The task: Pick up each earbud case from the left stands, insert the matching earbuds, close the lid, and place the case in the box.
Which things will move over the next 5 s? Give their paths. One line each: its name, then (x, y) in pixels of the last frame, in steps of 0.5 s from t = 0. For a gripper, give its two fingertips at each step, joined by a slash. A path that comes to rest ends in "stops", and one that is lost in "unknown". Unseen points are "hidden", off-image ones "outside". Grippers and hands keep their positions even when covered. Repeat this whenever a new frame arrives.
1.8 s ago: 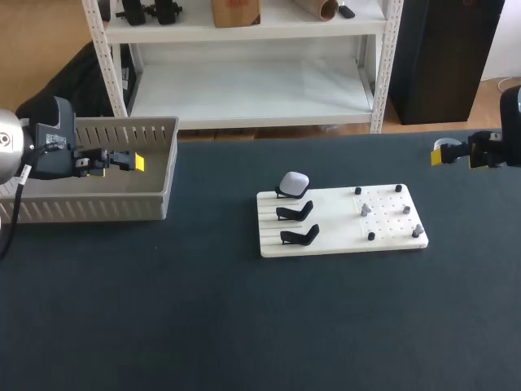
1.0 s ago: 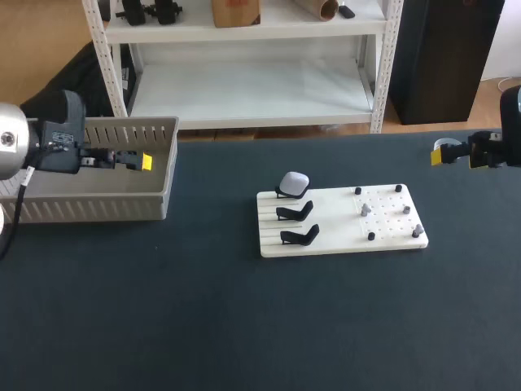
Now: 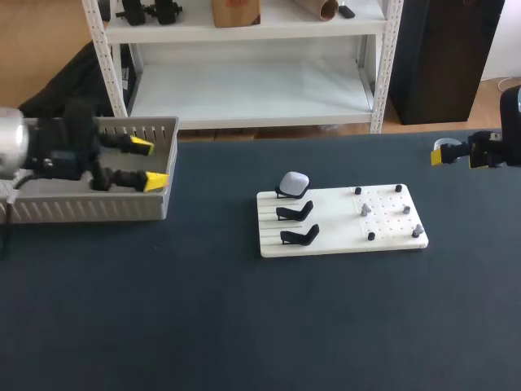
lavender earbud case: (294, 184) (294, 184) (294, 184) (294, 184) (294, 184) (294, 184) (294, 184) (294, 184) (294, 183) (291, 169) (305, 147)
robot's left gripper: (151, 151)/(164, 179) (204, 145)/(214, 179) (245, 147)/(253, 178) (252, 148)/(260, 178) (261, 157)/(273, 186) (279, 167)/(289, 196) (287, 175)/(295, 195) (290, 181)/(295, 193) (291, 184)/(294, 191) (287, 170)/(289, 177) (301, 147)/(304, 156)
robot's right gripper: (435, 160)/(471, 163) (435, 160)/(471, 163) (435, 160)/(471, 163) (435, 160)/(471, 163) (435, 160)/(471, 163) (435, 160)/(471, 163) (435, 160)/(471, 163) (435, 160)/(471, 163) (435, 160)/(471, 163) (435, 160)/(471, 163) (383, 166)/(418, 164)

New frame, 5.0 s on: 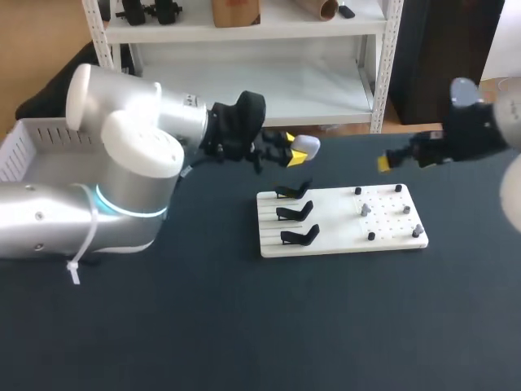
lavender earbud case: (305, 147) (319, 148) (327, 152) (328, 157) (321, 152) (304, 140) (297, 137) stops
robot's left gripper: (301, 147)/(304, 156) (316, 148)/(318, 157) (325, 152)/(327, 161) (327, 157)/(329, 167) (322, 158)/(324, 166) (301, 140)/(303, 148) (297, 141)/(299, 150) stops
robot's right gripper: (383, 166)/(418, 164) (350, 168)/(383, 163) (339, 167)/(371, 164) (337, 162)/(369, 158) (349, 157)/(381, 151) (383, 193)/(421, 184) (401, 223)/(448, 210) (399, 246)/(446, 227) (404, 246)/(438, 232) (412, 240)/(433, 231) (412, 237)/(433, 228)

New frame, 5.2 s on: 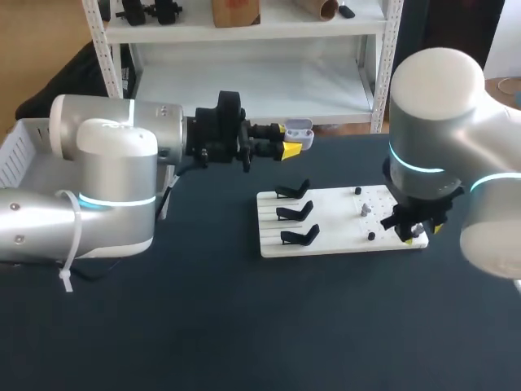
lavender earbud: (418, 230) (418, 230) (417, 224) (406, 191) (382, 143) (371, 136) (339, 126) (318, 122) (305, 128) stops
robot's right gripper: (411, 239)/(431, 229) (415, 237)/(432, 229) (417, 234)/(425, 230) (401, 197)/(410, 194) (376, 148)/(384, 144) (373, 141)/(382, 137) (337, 128)/(347, 126) (319, 122)/(329, 122) (309, 131)/(318, 132) (303, 128)/(312, 129) (304, 131)/(313, 132)

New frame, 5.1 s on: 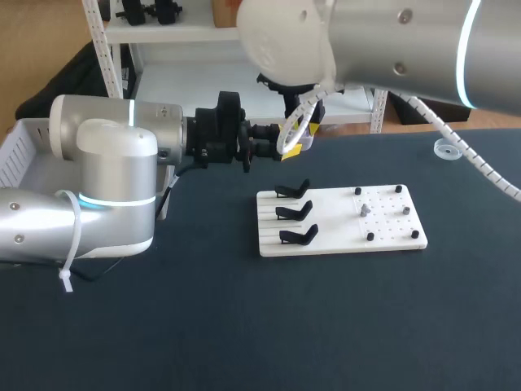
robot's right gripper: (305, 131)/(314, 133) (304, 131)/(313, 133) (305, 135)/(313, 136) (301, 133)/(316, 136) (293, 127)/(316, 131) (324, 163)/(349, 170) (343, 187)/(375, 199) (344, 198)/(391, 217) (343, 198)/(390, 217) (353, 204)/(399, 223) (346, 210)/(392, 225)

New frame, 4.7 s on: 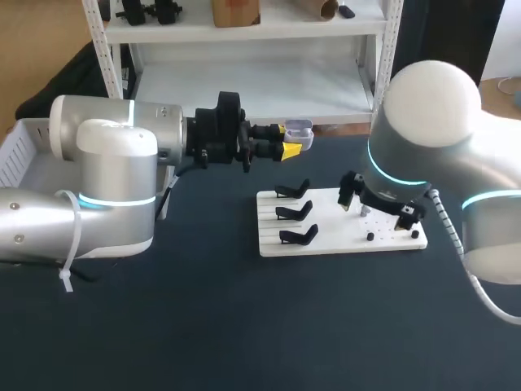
lavender earbud: (366, 209) (366, 209) (366, 209) (366, 209) (366, 209) (366, 209) (365, 207) (365, 203) (364, 199) (353, 177) (336, 144)
robot's right gripper: (351, 208)/(397, 226) (345, 211)/(383, 223) (354, 210)/(377, 218) (358, 209)/(376, 217) (360, 208)/(374, 215) (359, 210)/(374, 216) (359, 209)/(373, 215) (364, 212)/(372, 216) (361, 209)/(369, 212) (359, 182)/(368, 183) (339, 143)/(349, 142)

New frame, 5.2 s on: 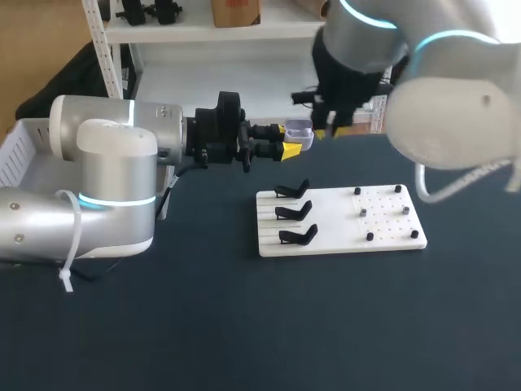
lavender earbud: (329, 130) (314, 128) (300, 125) (295, 128) (297, 128) (296, 130) (295, 133) stops
robot's right gripper: (322, 133)/(332, 132) (293, 124)/(303, 122) (291, 123)/(300, 122) (291, 132)/(300, 130) (293, 128)/(301, 125) (292, 129)/(300, 127) (292, 133)/(300, 131) (287, 133)/(302, 130) (287, 132)/(301, 127) (293, 104)/(308, 100) (303, 112)/(318, 111)

